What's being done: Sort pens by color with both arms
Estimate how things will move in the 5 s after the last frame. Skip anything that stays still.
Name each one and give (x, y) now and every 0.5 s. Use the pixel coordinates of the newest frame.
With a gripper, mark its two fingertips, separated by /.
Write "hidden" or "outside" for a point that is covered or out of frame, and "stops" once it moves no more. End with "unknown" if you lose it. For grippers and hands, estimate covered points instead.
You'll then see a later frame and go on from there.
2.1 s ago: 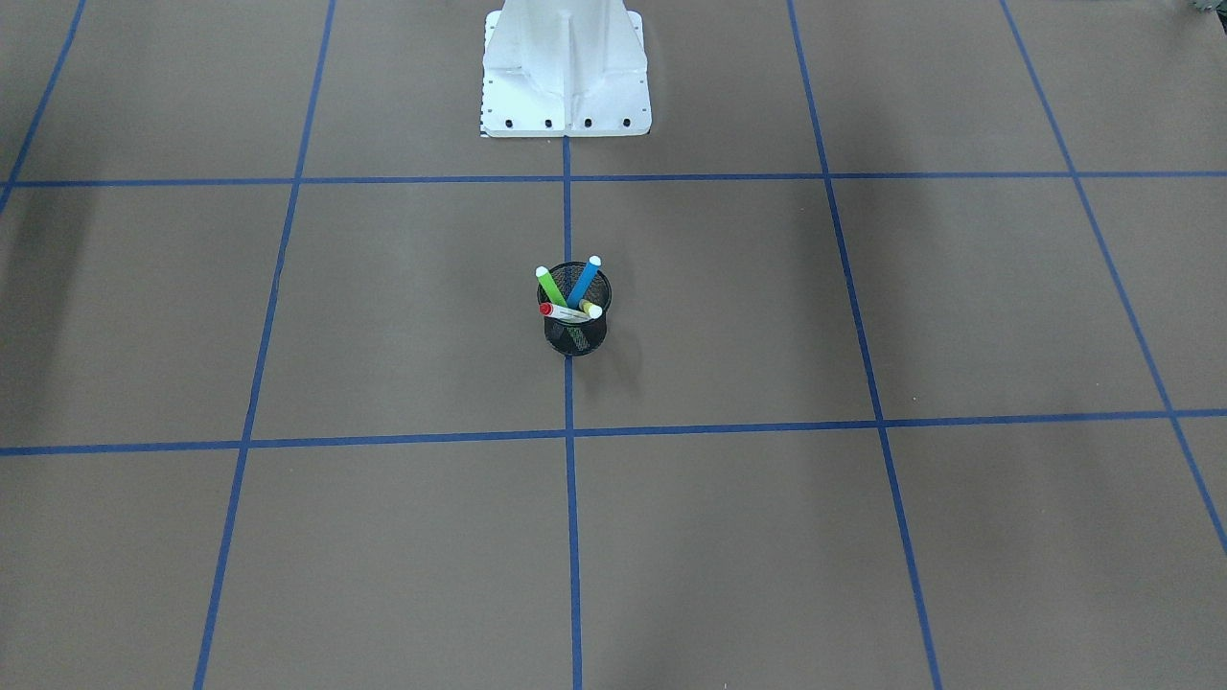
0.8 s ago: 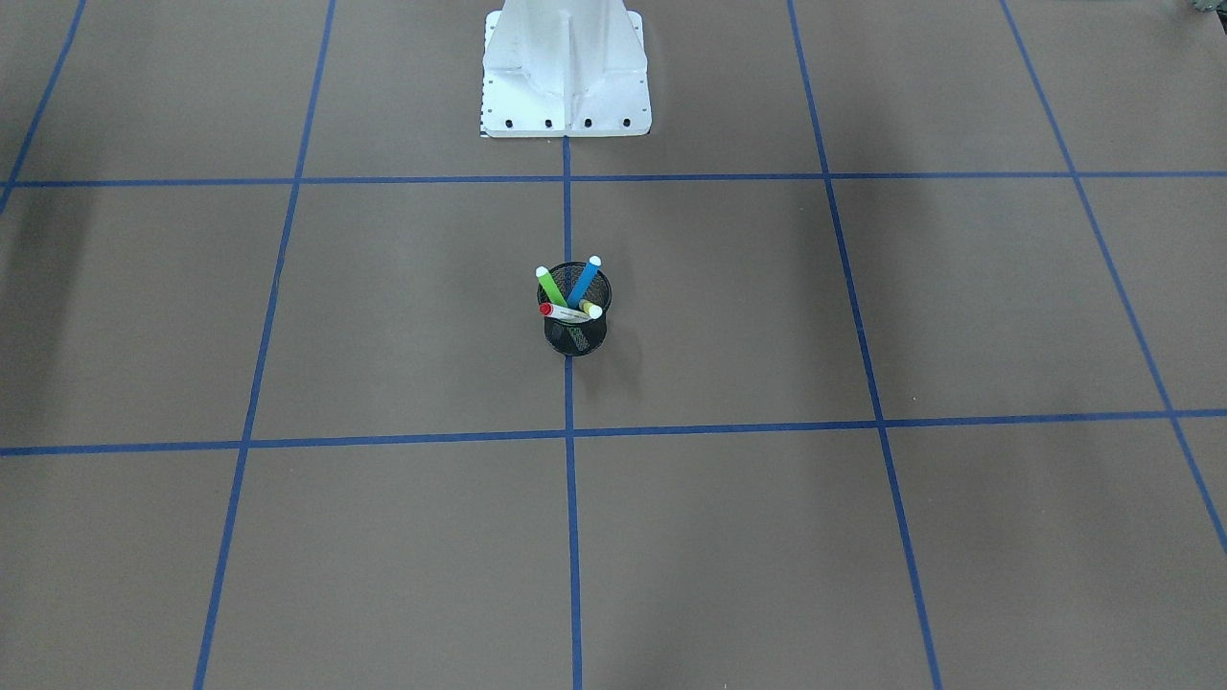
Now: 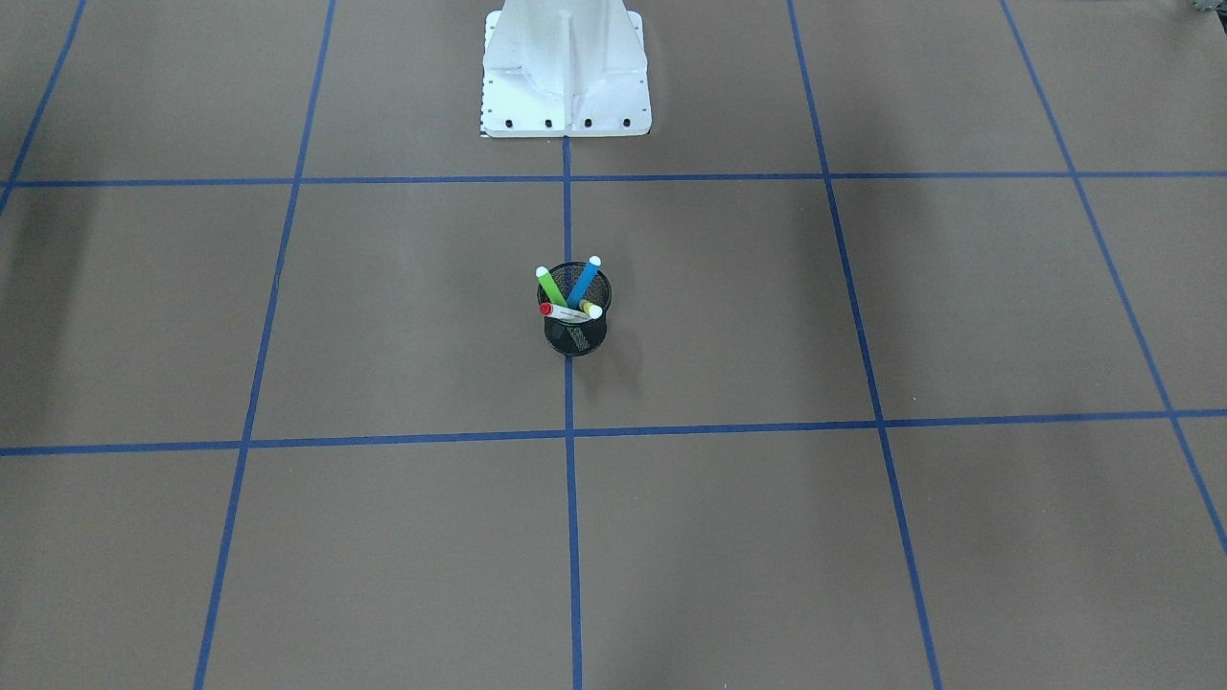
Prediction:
robot's left gripper: outside outside outside outside/(1152, 250) (1099, 293)/(1020, 276) (1004, 303)/(927, 286) (950, 319)/(873, 301) (924, 332)/(847, 312) (921, 338)/(843, 319) stops
robot's right gripper: outside outside outside outside outside (37, 338)/outside (219, 322)/(133, 339) (327, 291)/(246, 301) (416, 268)/(338, 275) (510, 236)/(434, 237) (616, 233)/(543, 215)

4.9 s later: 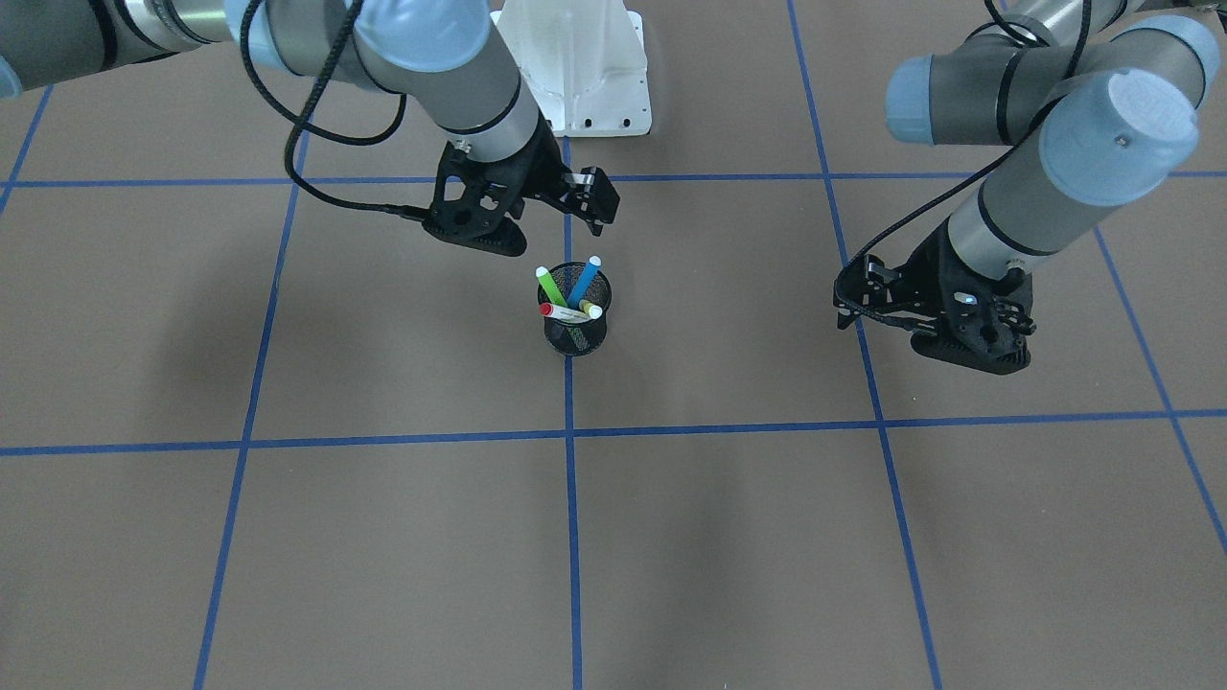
robot's right gripper: (599, 230)/(526, 215) (649, 258)/(581, 230) (627, 278)/(565, 250) (617, 277)/(558, 248) (616, 267)/(564, 242) (610, 265)/(569, 245) (610, 269)/(571, 250) (613, 275)/(575, 257) (614, 273)/(579, 256) stops

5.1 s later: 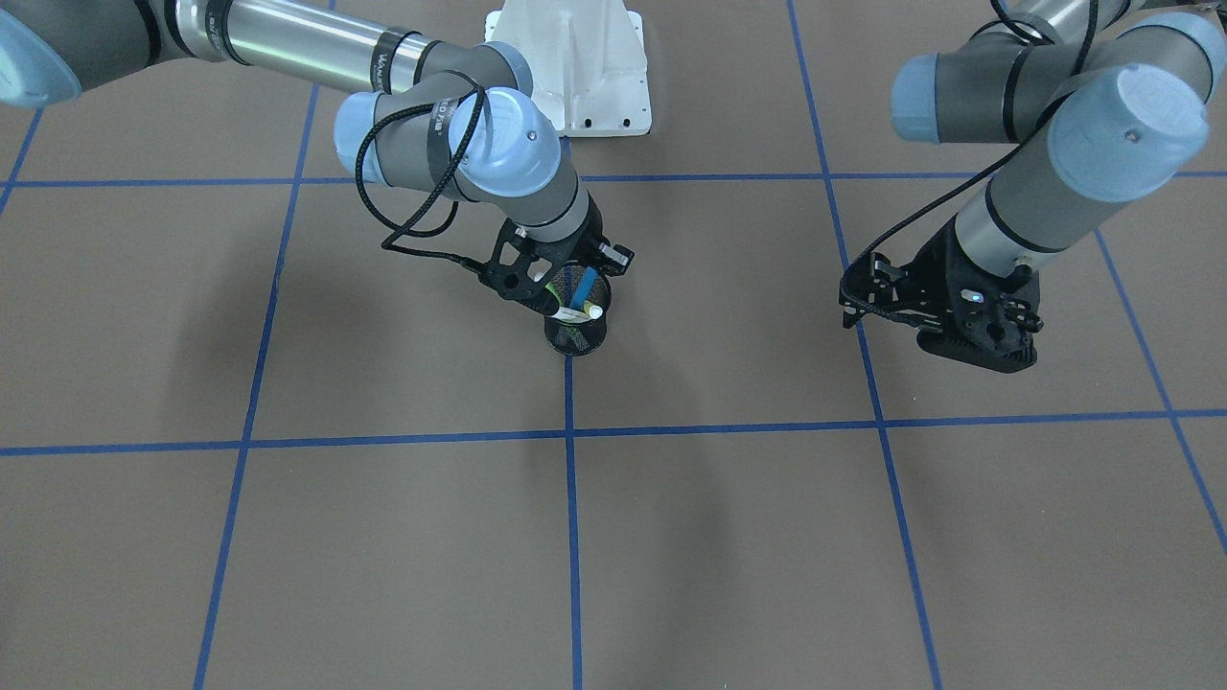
blue pen: (577, 301) (587, 285) (586, 248) (570, 227) (525, 333) (479, 439) (465, 548) (477, 583) (484, 567) (472, 565) (466, 574)
robot's left gripper: (926, 342)/(848, 321) (926, 343)/(848, 321) (925, 342)/(848, 321) (926, 343)/(849, 321) (927, 344)/(850, 323) (927, 343)/(850, 323) (929, 352)/(853, 333) (932, 365)/(857, 346) stops
robot's right gripper: (605, 270)/(587, 262) (609, 256)/(597, 250) (613, 204)/(601, 199) (604, 155)/(592, 150) (588, 202)/(573, 199) (502, 342)/(484, 341) (475, 516)/(457, 517) (490, 523)/(473, 526) (491, 507)/(476, 510) (478, 515)/(463, 517) (470, 525)/(455, 527)

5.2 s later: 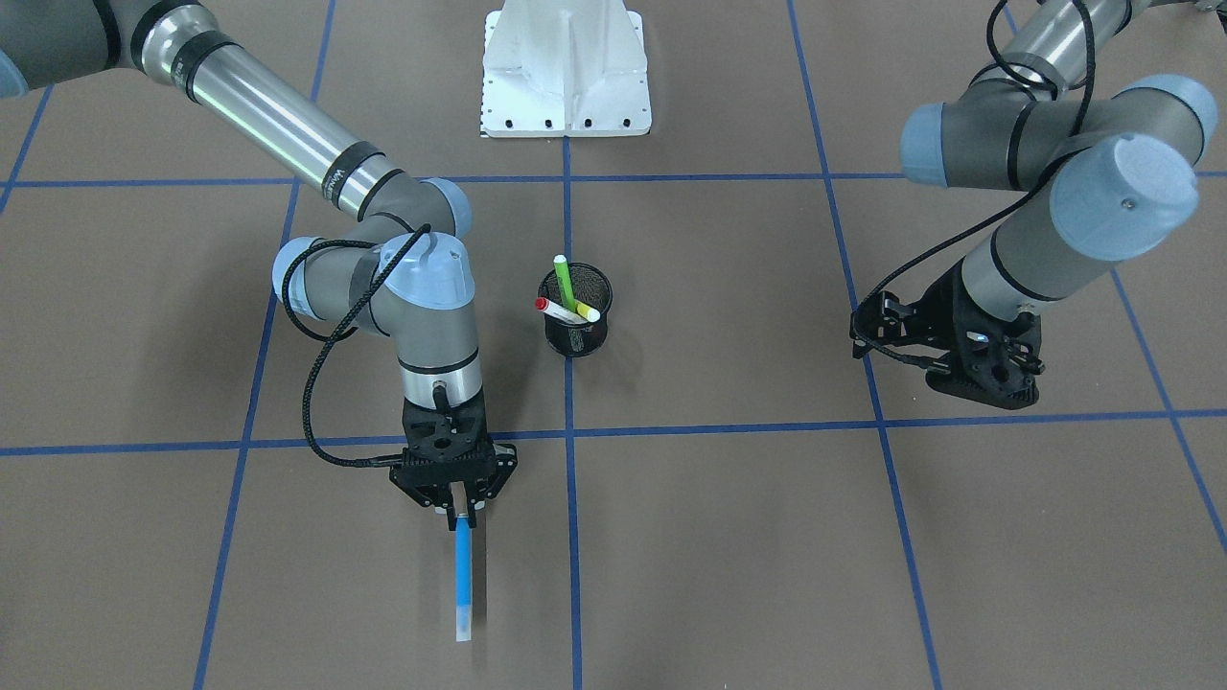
robot's left gripper: (932, 370)/(858, 351) (932, 371)/(858, 352) (931, 371)/(857, 352) (924, 372)/(849, 352) (884, 367)/(806, 342) (746, 340)/(668, 300) (648, 337)/(569, 296) (559, 331)/(487, 293) (561, 320)/(499, 284) stops
robot's right gripper: (471, 526)/(456, 528) (473, 530)/(458, 532) (495, 528)/(447, 534) (525, 522)/(444, 536) (461, 536)/(371, 553) (350, 535)/(258, 544) (307, 496)/(220, 498) (283, 475)/(198, 467) (257, 463)/(172, 452) (258, 446)/(170, 436) (257, 444)/(169, 434)

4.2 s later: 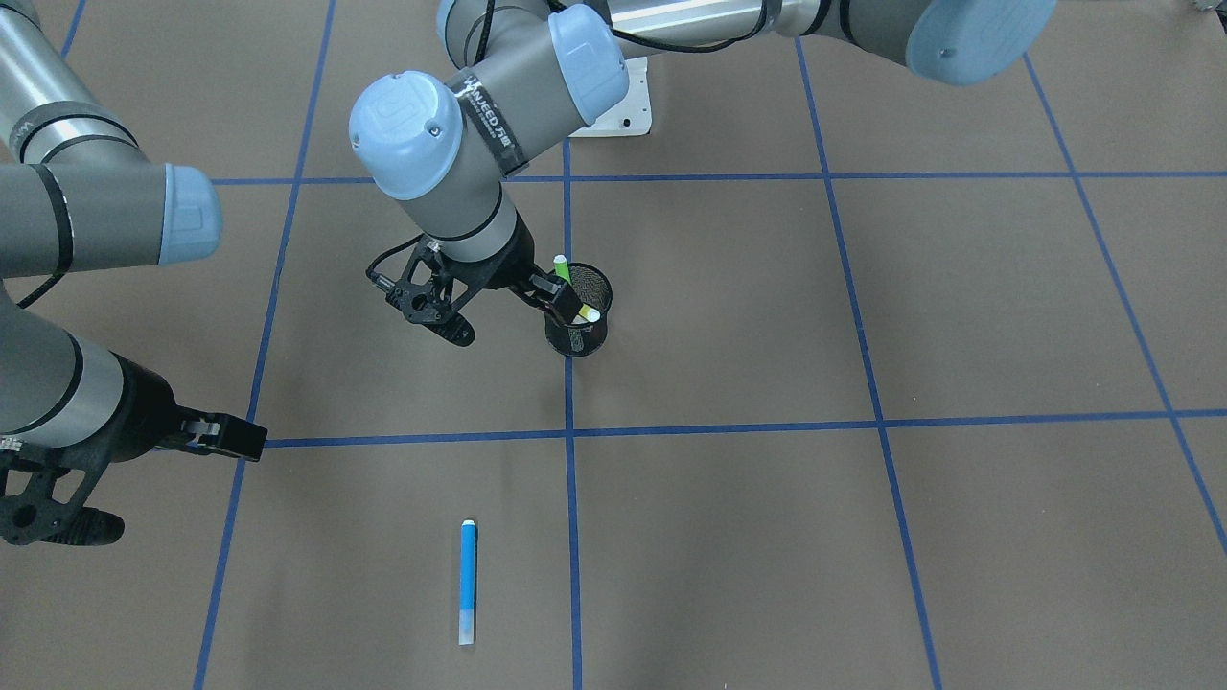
robot's left gripper: (563, 319)/(504, 284) (557, 318)/(503, 285) (556, 313)/(513, 287) (557, 312)/(526, 292) (561, 310)/(533, 293) (560, 308)/(538, 295) (563, 312)/(540, 298) (563, 315)/(541, 301) (562, 315)/(544, 304) (558, 314)/(548, 308) (552, 288)/(541, 282)

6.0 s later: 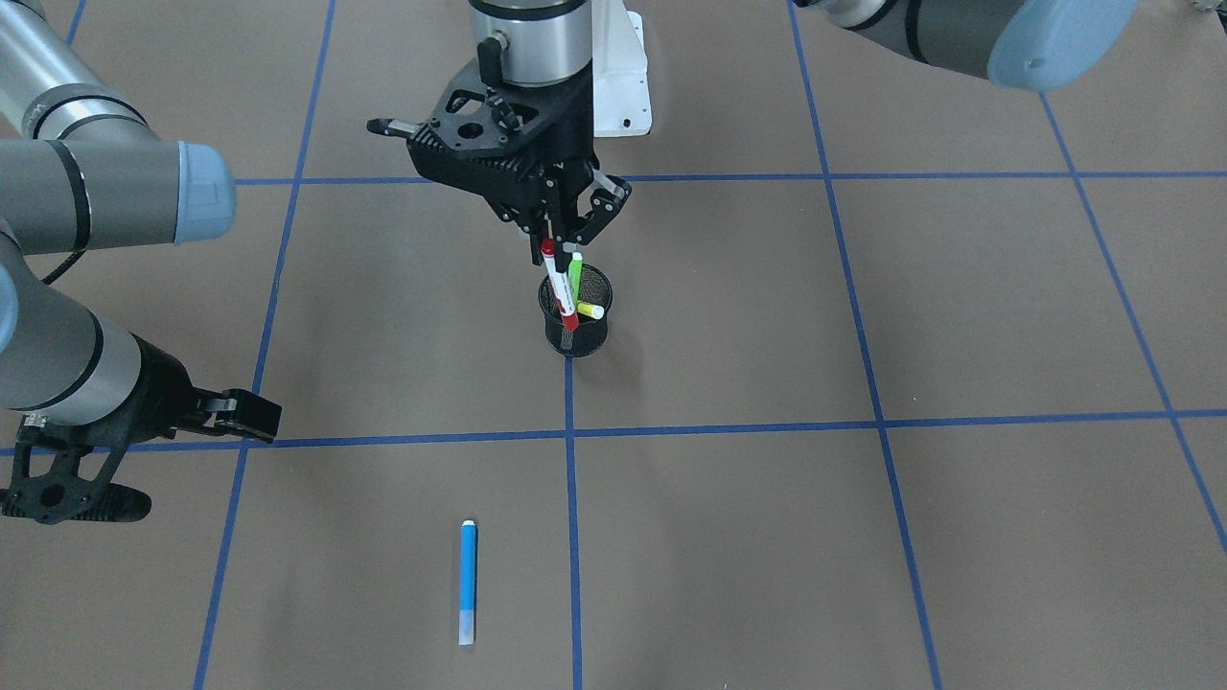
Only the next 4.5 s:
red and white marker: (560, 286) (561, 376) (564, 449) (568, 512) (569, 551) (564, 567) (555, 573) (545, 579) (544, 571) (543, 564)
robot's left gripper: (563, 267)/(546, 262) (572, 348)/(553, 345) (579, 446)/(560, 444) (575, 489)/(557, 489) (593, 508)/(576, 510) (564, 523)/(548, 525) (554, 531)/(539, 534) (556, 539)/(541, 542) (559, 538)/(530, 544) (527, 513)/(436, 519)

